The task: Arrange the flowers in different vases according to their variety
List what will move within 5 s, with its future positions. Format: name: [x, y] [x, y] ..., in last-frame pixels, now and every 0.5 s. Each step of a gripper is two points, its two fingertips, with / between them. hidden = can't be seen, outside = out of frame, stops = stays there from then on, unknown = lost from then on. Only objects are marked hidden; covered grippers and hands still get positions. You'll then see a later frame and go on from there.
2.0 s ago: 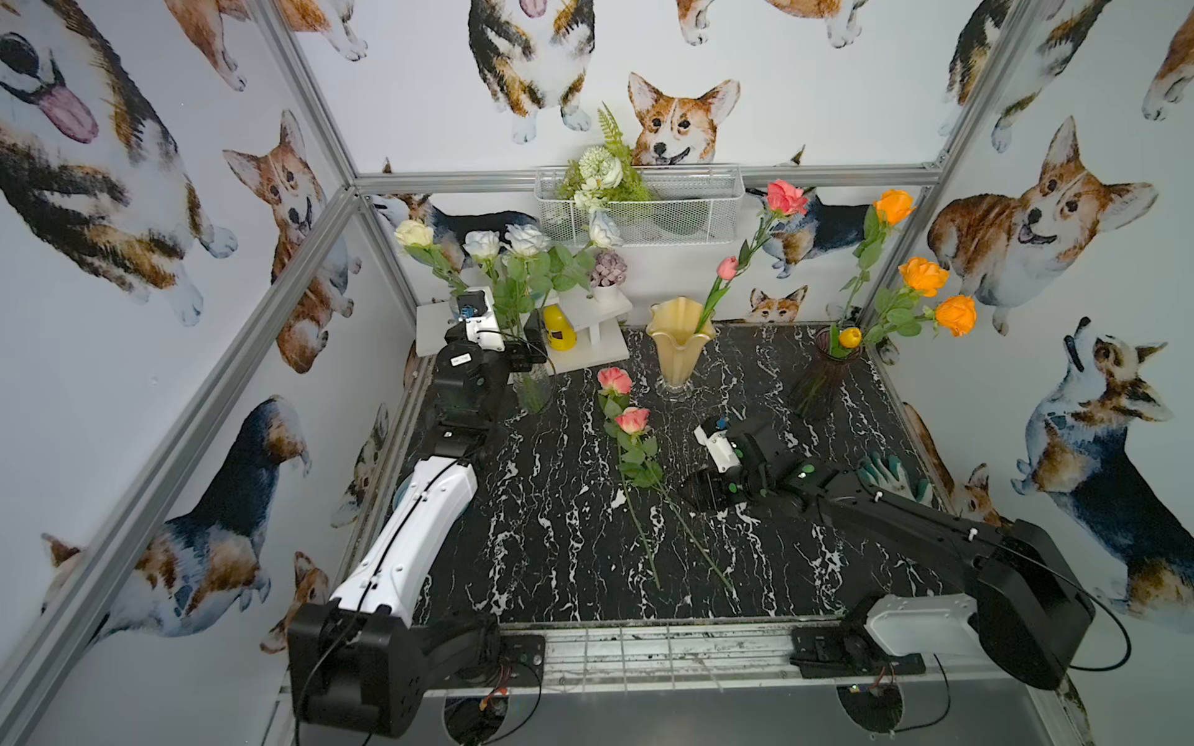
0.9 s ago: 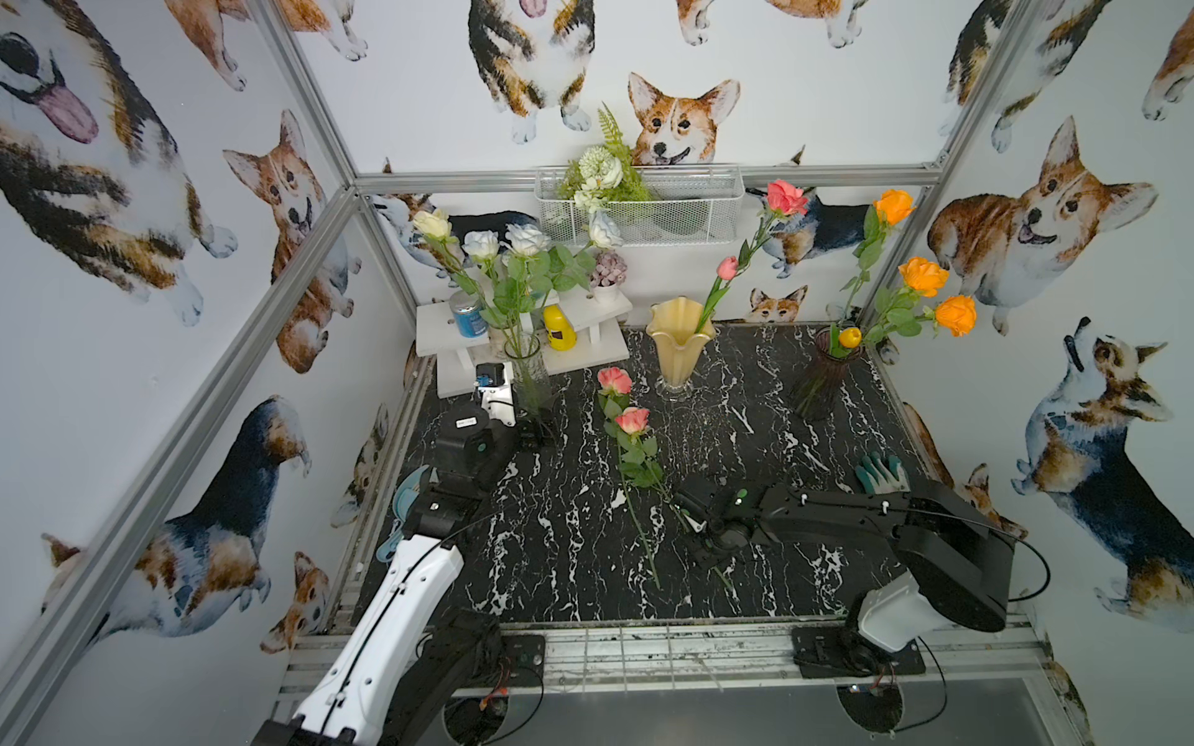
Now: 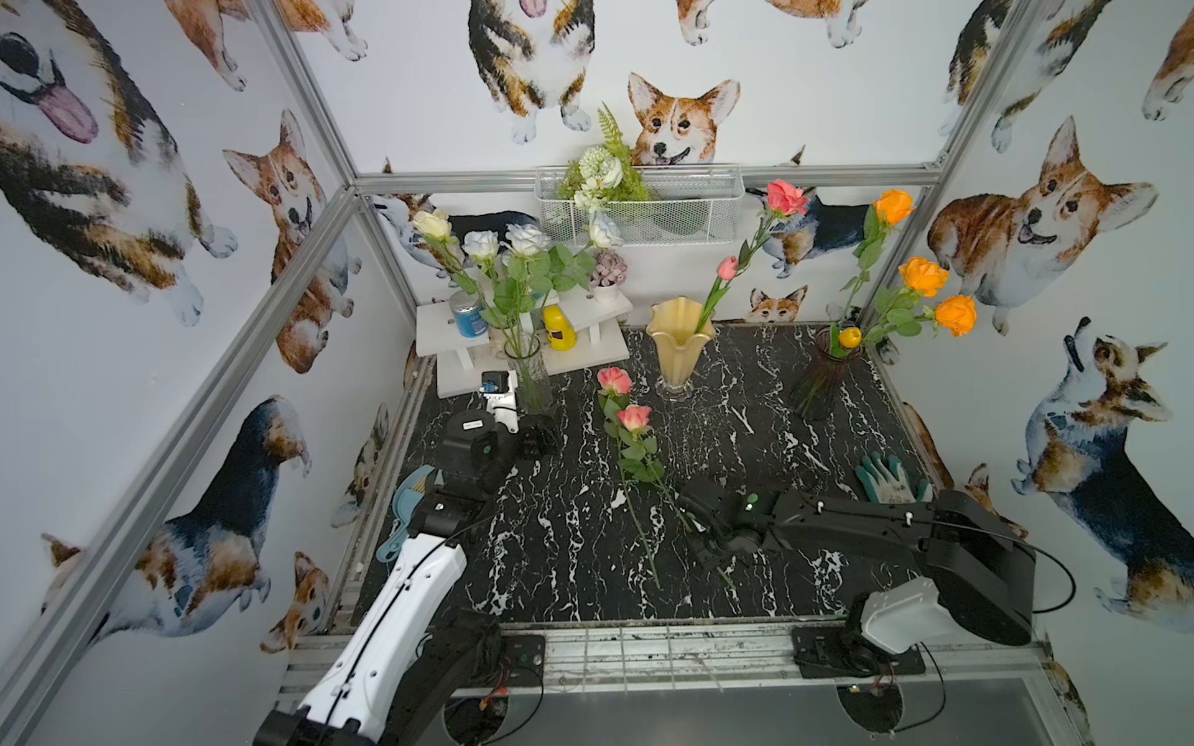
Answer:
pink rose with broad leaves: [659, 483] [668, 427] [685, 352] [687, 279] [677, 229] [674, 219] [673, 261] [671, 291] stops
left gripper: [552, 427]/[558, 446] [554, 435]/[558, 453] [558, 442]/[562, 459] [561, 444]/[564, 461] [563, 445]/[566, 462] [564, 447]/[568, 464] [569, 449]/[574, 466] [583, 449]/[594, 465] [602, 447]/[622, 458] [617, 443]/[644, 451] [613, 440]/[636, 446]
right gripper: [701, 552]/[709, 546] [707, 528]/[713, 522] [707, 483]/[713, 477] [693, 408]/[698, 402] [676, 347]/[682, 341] [669, 328]/[675, 322] [668, 335]/[676, 325] [679, 363]/[685, 347] [701, 410]/[701, 388] [721, 449]/[715, 424] [729, 457]/[725, 431]

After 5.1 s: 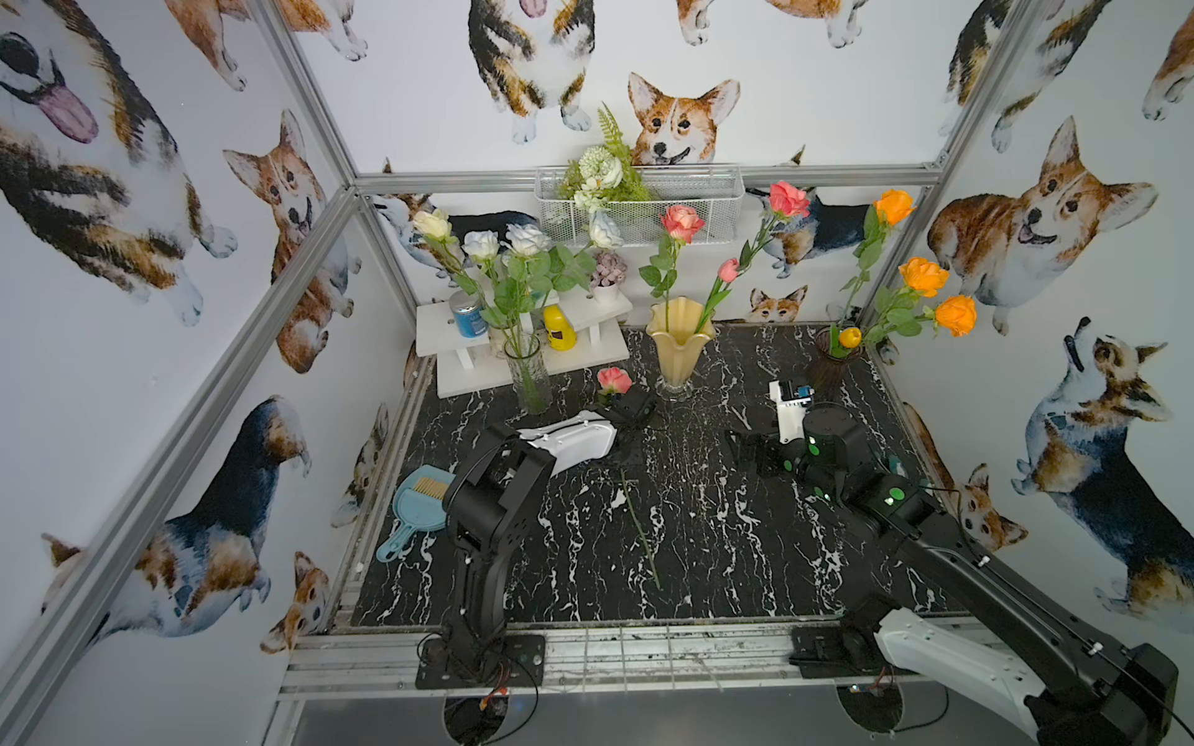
pink rose with long stem: [623, 463] [619, 461] [618, 447] [620, 422] [624, 407] [627, 403] [630, 375] [677, 244] [680, 192] [672, 212] [657, 268]
left gripper: [612, 440]/[634, 446] [614, 436]/[623, 438] [614, 431]/[623, 433] [618, 427]/[626, 430] [624, 427]/[632, 432] [625, 431]/[633, 437] [627, 428]/[638, 447] [596, 440]/[607, 460] [583, 439]/[597, 460] [575, 437]/[590, 457] [566, 435]/[582, 453]
right gripper: [731, 459]/[728, 433] [729, 463]/[726, 438] [708, 499]/[708, 476] [670, 502]/[672, 481] [638, 490]/[640, 468] [633, 478]/[637, 467] [640, 455]/[644, 448] [671, 346]/[676, 339] [673, 296]/[678, 288] [673, 292]/[677, 280] [686, 330]/[683, 307]

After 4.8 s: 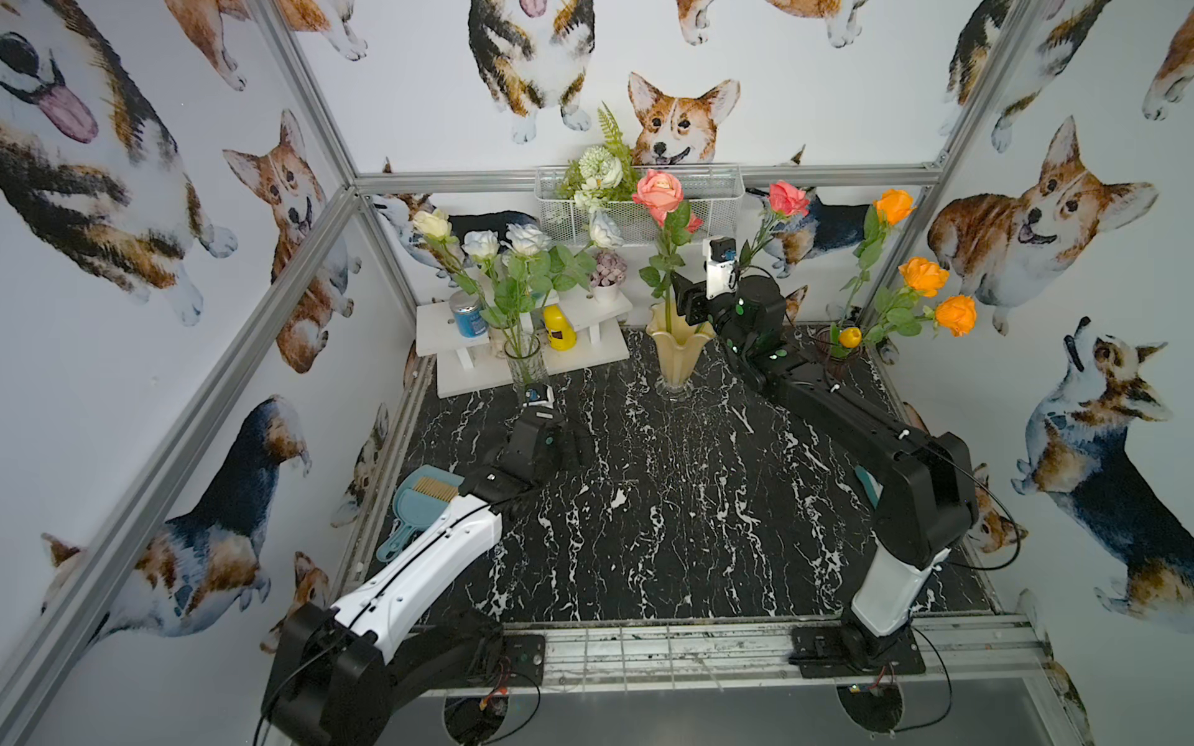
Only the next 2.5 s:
pink rose with long stem: [668, 265] [642, 272] [634, 280] [626, 288] stops
left gripper: [571, 435]/[588, 453] [558, 436]/[573, 453] [545, 443]/[563, 456] [532, 449]/[553, 459] [522, 453]/[544, 460] [517, 451]/[539, 459]
right gripper: [675, 308]/[675, 285] [701, 364]/[694, 339] [734, 402]/[738, 385] [768, 440]/[782, 431] [788, 464]/[809, 460] [791, 466]/[812, 463]

